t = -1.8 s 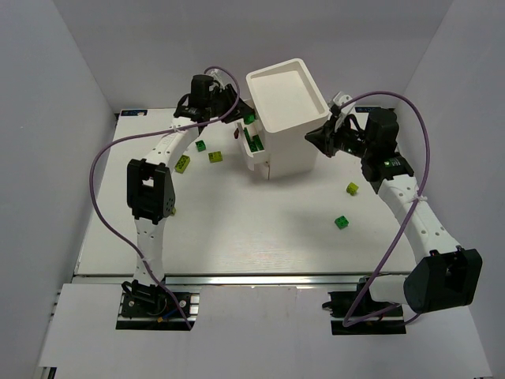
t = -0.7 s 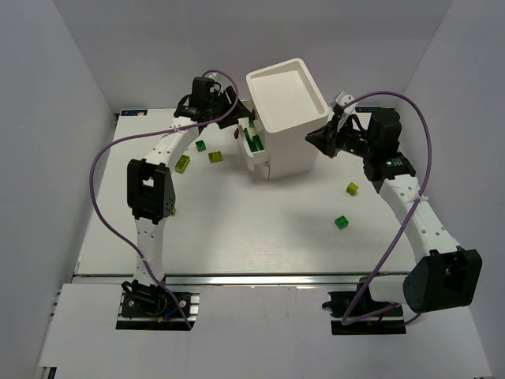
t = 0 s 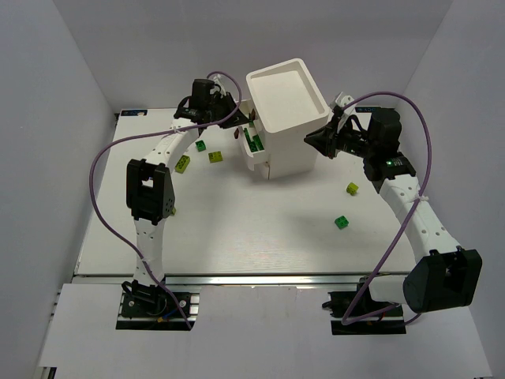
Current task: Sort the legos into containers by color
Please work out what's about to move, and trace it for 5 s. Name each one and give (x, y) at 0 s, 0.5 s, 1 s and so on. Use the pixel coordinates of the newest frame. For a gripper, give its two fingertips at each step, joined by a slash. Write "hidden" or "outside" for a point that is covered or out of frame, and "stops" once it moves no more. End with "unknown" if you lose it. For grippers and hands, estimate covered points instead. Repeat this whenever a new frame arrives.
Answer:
dark green square lego brick: (342, 222) (342, 222) (342, 222) (342, 222) (341, 222) (297, 193) (260, 168) hidden hidden hidden hidden
robot's left gripper: (247, 121)/(248, 120) (238, 129)/(245, 125) (221, 147)/(222, 146) (200, 175)/(211, 169) (199, 182)/(210, 176) (192, 184)/(207, 175) (183, 184)/(200, 174) (181, 189)/(197, 178) (180, 194)/(197, 184) (181, 193)/(198, 183) (183, 191)/(200, 181)
robot's right gripper: (305, 138)/(306, 136) (309, 153)/(314, 147) (318, 209)/(325, 189) (342, 236)/(336, 214) (347, 228)/(338, 211) (322, 205)/(319, 197) (240, 151)/(242, 142) (241, 140)/(242, 130) (250, 145)/(248, 136) (258, 144)/(255, 135) (259, 145)/(255, 133)

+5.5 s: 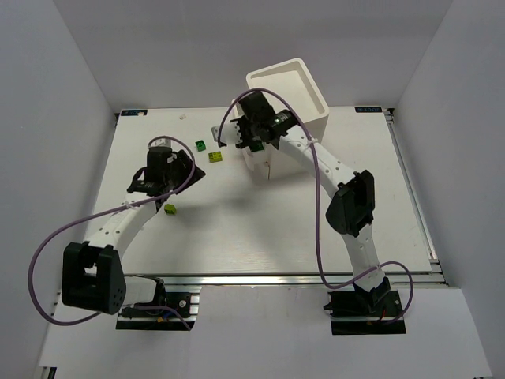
dark green square lego brick: (200, 145) (200, 145) (200, 145) (205, 140) (222, 126) (242, 121) (250, 131) (250, 131) hidden hidden hidden
robot's left gripper: (192, 181)/(204, 173) (195, 145)/(209, 135) (192, 147)/(206, 139) (198, 148)/(205, 144) (219, 117)/(225, 113) (241, 117)/(248, 112) (238, 109)/(238, 109) (231, 119)/(231, 119) (239, 127)/(239, 127) (250, 125)/(250, 125) (245, 138)/(250, 134)
robot's right gripper: (255, 133)/(253, 123) (253, 141)/(261, 113) (268, 162)/(278, 138) (274, 155)/(285, 133) (284, 146)/(284, 146) (285, 148)/(285, 148) (287, 148)/(287, 148) (298, 139)/(298, 139) (302, 137)/(302, 137) stops

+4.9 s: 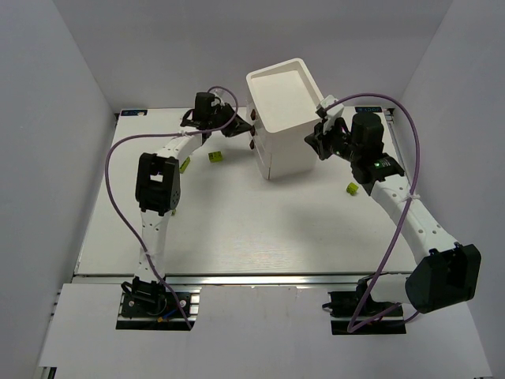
medium lime lego brick: (215, 157) (215, 157) (215, 158) (215, 162) (215, 164) (215, 163) (214, 167) stops
robot's left gripper: (251, 129)/(252, 128) (241, 143)/(247, 136) (245, 155)/(250, 145) (246, 153)/(247, 138) (237, 157)/(243, 147) (236, 152)/(246, 151) (239, 145)/(250, 151) (242, 136)/(252, 143) (244, 141)/(254, 148) (250, 144)/(253, 146) (252, 146)/(252, 146)

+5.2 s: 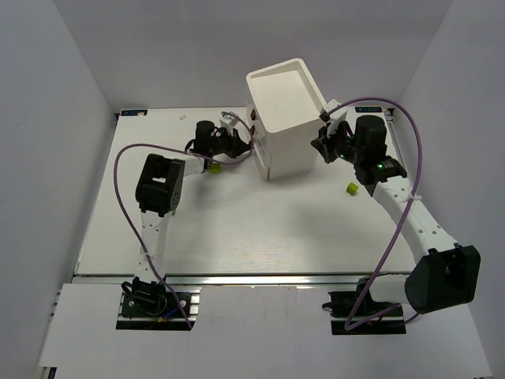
small lime lego brick: (352, 189) (352, 189) hidden hidden hidden hidden (319, 165) hidden hidden hidden hidden
robot's left gripper: (249, 147)/(249, 147) (235, 150)/(235, 150) (222, 149)/(238, 155) (209, 128)/(226, 128) (180, 138)/(199, 132) (171, 162)/(190, 154) (164, 171)/(184, 162) (161, 176)/(183, 166) (162, 188)/(181, 173) (168, 204)/(182, 183) (172, 217)/(182, 196)
robot's right gripper: (312, 142)/(312, 142) (313, 145)/(313, 145) (306, 176)/(317, 156) (332, 200)/(345, 186) (340, 194)/(354, 183) (344, 193)/(353, 185) (332, 186)/(335, 181) (247, 156)/(247, 149) (244, 153)/(245, 147) (247, 157)/(248, 144) (233, 155)/(234, 142)

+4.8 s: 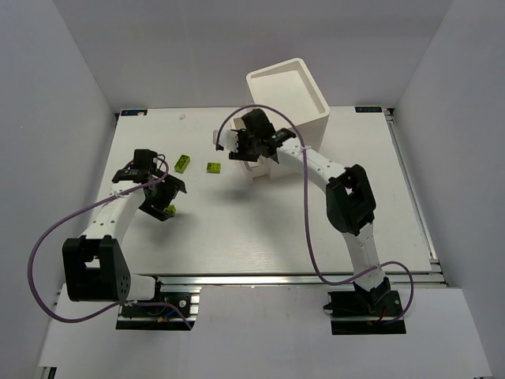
small lime lego brick: (170, 209) (170, 209) (179, 190) (216, 159) (247, 146) hidden hidden hidden hidden hidden hidden
medium lime lego brick: (214, 167) (214, 167) (214, 167) (214, 167) (214, 167) (214, 167) (214, 167) (214, 167) (223, 155) (238, 138) (248, 148)
robot's left gripper: (172, 214)/(184, 193) (167, 219)/(179, 201) (177, 196)/(180, 192) (233, 130)/(237, 126) (249, 145)/(257, 134) (227, 153)/(233, 149) (210, 175)/(225, 160) (212, 173)/(221, 161) (218, 167)/(223, 161) (239, 138)/(244, 132) (246, 134)/(252, 128)
robot's right gripper: (243, 155)/(243, 143) (233, 157)/(234, 138) (251, 162)/(254, 146) (263, 144)/(270, 129) (269, 141)/(277, 126) (269, 143)/(277, 129) (269, 145)/(277, 131) stops

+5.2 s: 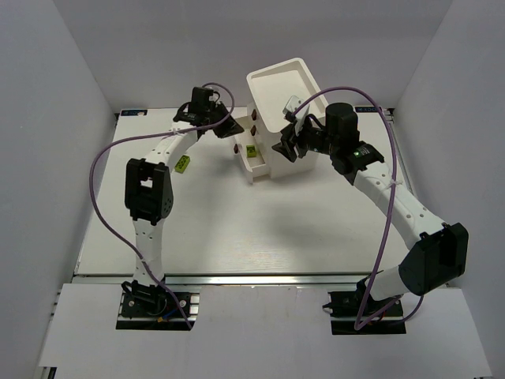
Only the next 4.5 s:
long lime lego brick: (182, 163) (182, 163) (182, 163) (192, 161) (206, 156) (239, 132) (248, 141) stops
robot's left gripper: (242, 130)/(242, 129) (183, 156)/(193, 158) (174, 163)/(186, 169) (177, 162)/(184, 165) (202, 158)/(208, 158) (235, 134)/(238, 130) (244, 137)/(248, 130) (236, 137)/(236, 137) (231, 139)/(231, 139) (250, 142)/(250, 142)

